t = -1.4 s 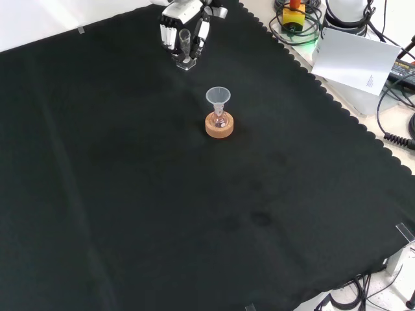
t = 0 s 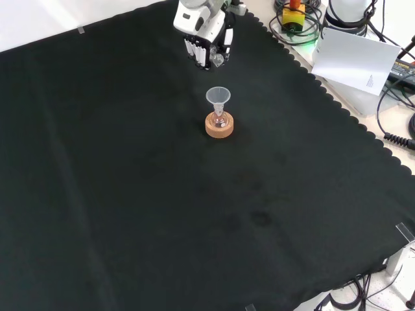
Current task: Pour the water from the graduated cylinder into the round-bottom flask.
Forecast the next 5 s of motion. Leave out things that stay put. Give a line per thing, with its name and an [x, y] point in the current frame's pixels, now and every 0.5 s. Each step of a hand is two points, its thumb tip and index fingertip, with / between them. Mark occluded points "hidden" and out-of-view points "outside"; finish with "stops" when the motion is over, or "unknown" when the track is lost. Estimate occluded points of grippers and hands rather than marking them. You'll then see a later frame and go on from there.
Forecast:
clear graduated cylinder: [216, 56] [215, 65] stops
white five-fingered robot hand: [224, 58]/[207, 67] [223, 64]/[208, 76] [221, 65]/[206, 76] [222, 65]/[207, 78] [223, 66]/[208, 78] [223, 65]/[209, 78] [222, 64]/[208, 77] [222, 63]/[208, 76] [221, 61]/[207, 75] stops

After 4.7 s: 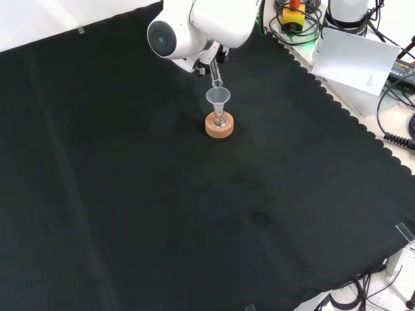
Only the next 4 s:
clear graduated cylinder: [214, 67] [213, 67] [213, 66] [213, 66] [214, 67] [214, 68] [216, 68] [214, 65] [210, 56]
white five-fingered robot hand: [220, 60]/[207, 73] [220, 59]/[206, 72] [220, 58]/[206, 71] [220, 58]/[207, 71] [220, 59]/[207, 71] [221, 59]/[208, 72] [222, 60]/[209, 73] [221, 58]/[207, 71] [219, 52]/[204, 65]

